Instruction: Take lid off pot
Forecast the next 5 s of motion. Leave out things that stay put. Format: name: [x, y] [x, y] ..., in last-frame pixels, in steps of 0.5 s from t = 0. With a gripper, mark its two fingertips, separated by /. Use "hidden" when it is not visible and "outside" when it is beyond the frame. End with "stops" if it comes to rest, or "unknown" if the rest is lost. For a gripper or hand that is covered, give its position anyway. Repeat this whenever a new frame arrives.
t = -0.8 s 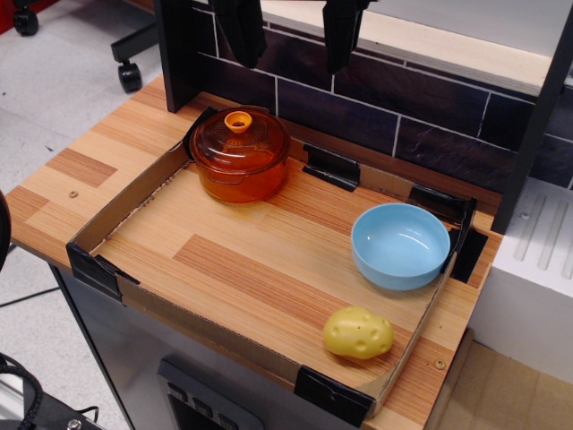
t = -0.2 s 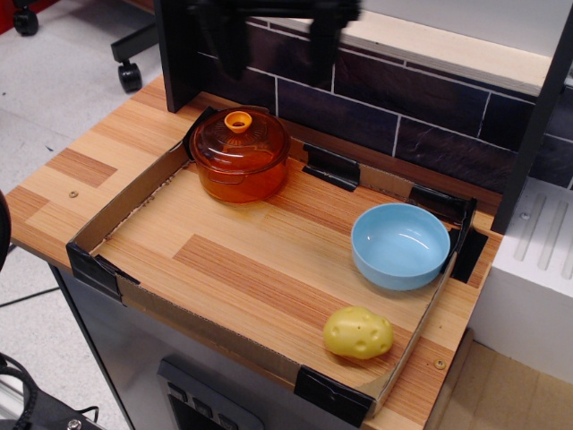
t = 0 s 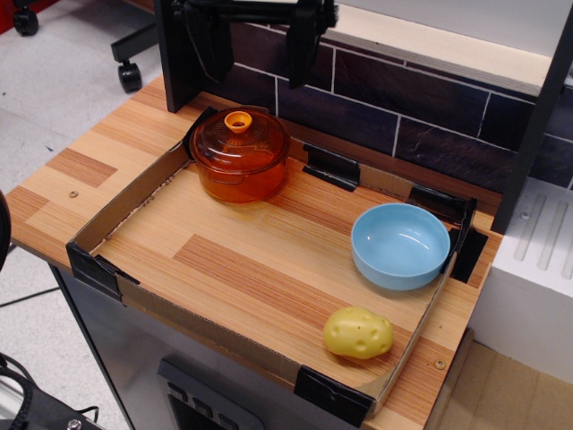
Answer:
transparent orange pot lid: [240, 140] [240, 140] [240, 140] [240, 140] [240, 140] [240, 140] [237, 146] [234, 155] [231, 163] [237, 208] [249, 248]
black robot gripper: [219, 82]/[296, 87] [216, 100]/[287, 107] [214, 116]/[281, 124] [211, 125]/[277, 133] [211, 131]/[268, 138] [218, 132]/[257, 138] [215, 138]/[251, 144] [210, 146]/[246, 152] [204, 153]/[242, 160] [210, 196]/[247, 206] [224, 236]/[260, 248]

